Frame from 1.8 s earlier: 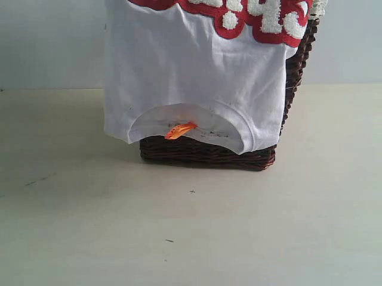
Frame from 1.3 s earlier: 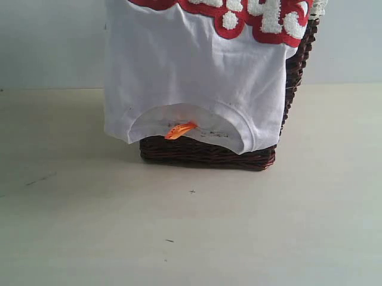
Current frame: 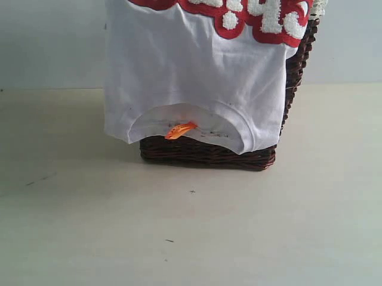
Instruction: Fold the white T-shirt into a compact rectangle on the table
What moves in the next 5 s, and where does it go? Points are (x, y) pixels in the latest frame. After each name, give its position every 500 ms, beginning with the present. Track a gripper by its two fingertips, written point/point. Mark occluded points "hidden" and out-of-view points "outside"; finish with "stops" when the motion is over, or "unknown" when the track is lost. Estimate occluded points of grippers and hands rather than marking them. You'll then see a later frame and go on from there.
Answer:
robot's left gripper: outside outside (24, 78)/(24, 78) (53, 34)/(54, 34) (54, 34)/(54, 34) (54, 34)/(54, 34) outside outside outside outside outside

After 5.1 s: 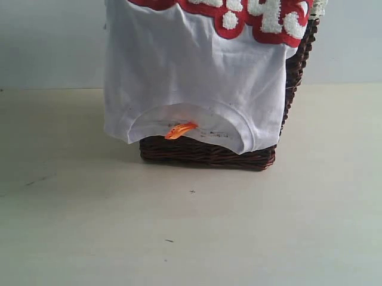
white T-shirt with red lettering: (200, 69) (200, 69) (200, 69) (201, 67) (202, 57) (51, 57) (206, 5) (65, 85) (65, 57) (132, 11) (57, 77)
dark brown wicker basket: (212, 80) (212, 80) (212, 80) (212, 80) (212, 80) (213, 83) (228, 116) (227, 117) (227, 117) (227, 117) (223, 108)
robot's left gripper: outside (69, 124)/(72, 122) (80, 125)/(105, 117) (105, 129)/(128, 116) (148, 96)/(149, 94) outside outside stops
robot's right gripper: outside (365, 153)/(366, 153) (283, 137)/(314, 129) (254, 137)/(275, 125) (233, 106)/(234, 105) outside outside outside outside (338, 36)/(338, 36) (279, 160)/(279, 160)

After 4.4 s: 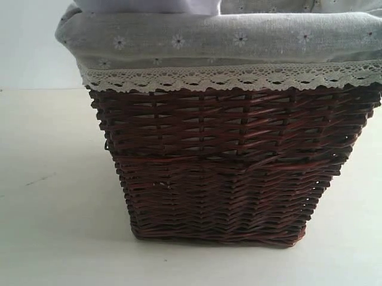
white T-shirt with red lettering: (149, 5) (63, 36) (33, 241) (48, 244) (73, 166) (85, 133) (87, 132) (90, 131) (99, 126) (90, 131) (86, 128)
dark brown wicker basket: (227, 117) (226, 113) (215, 89) (192, 74) stops
robot's right gripper: outside (296, 176)/(296, 176) (237, 96)/(237, 96) (157, 79)/(157, 79) (206, 81)/(206, 81) (279, 148)/(279, 147) (243, 212)/(261, 188) (210, 230)/(228, 203) (232, 239)/(249, 212) (198, 235)/(213, 210) (178, 193)/(181, 190)

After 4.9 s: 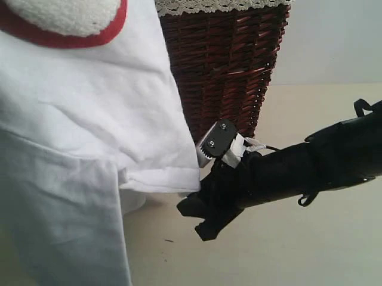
white T-shirt with red lettering: (87, 128) (84, 128) (82, 128) (85, 127) (98, 126) (150, 104) (256, 106) (314, 180) (297, 173) (287, 169) (281, 165)
robot's left gripper: outside outside outside outside outside outside outside outside outside (112, 175)/(129, 198) (211, 206)/(254, 244)
robot's right gripper: (180, 214)/(191, 199) (180, 186)/(180, 186) (185, 200)/(187, 197) (183, 191)/(200, 168) (186, 125)/(188, 123) (270, 6)/(273, 4) outside outside outside outside outside

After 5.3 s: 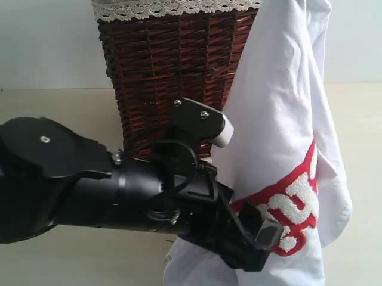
white T-shirt with red lettering: (278, 164) (274, 167) (251, 182) (180, 196) (184, 206) (188, 214) (187, 214) (185, 214) (179, 217) (164, 210) (160, 206)
robot's left gripper: (232, 201)/(280, 235) (259, 215)/(263, 217) (113, 205)/(114, 210) (37, 159)/(53, 192) (82, 242)/(84, 269) (151, 259)/outside (184, 265)/outside outside (165, 197)/(166, 200) (107, 145)/(108, 148) (82, 133)/(83, 136)
robot's right gripper: outside outside (356, 22)/(359, 20) (313, 111)/(315, 109) (289, 98)/(293, 93) (284, 92)/(291, 86) (300, 83)/(307, 77) (310, 83)/(316, 76) (329, 146)/(329, 146) (299, 199)/(320, 191) (308, 208)/(327, 200)

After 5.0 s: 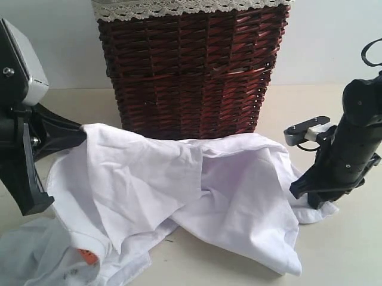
white T-shirt with red lettering: (160, 206) (146, 173) (173, 125) (158, 86) (200, 107) (182, 237) (182, 244) (182, 244) (184, 240) (185, 232) (186, 229)
robot's left gripper: (82, 133)/(83, 136) (31, 64)/(34, 67) outside outside outside outside outside (68, 239)/(70, 240) (92, 235)/(93, 235) (76, 204)/(77, 204) (60, 149)/(61, 149)
robot's right gripper: (308, 208)/(327, 200) (320, 161)/(322, 160) outside outside outside outside (359, 192)/(380, 177) (296, 232)/(297, 232) (279, 232)/(280, 232) (267, 199)/(267, 199) (277, 176)/(277, 176)

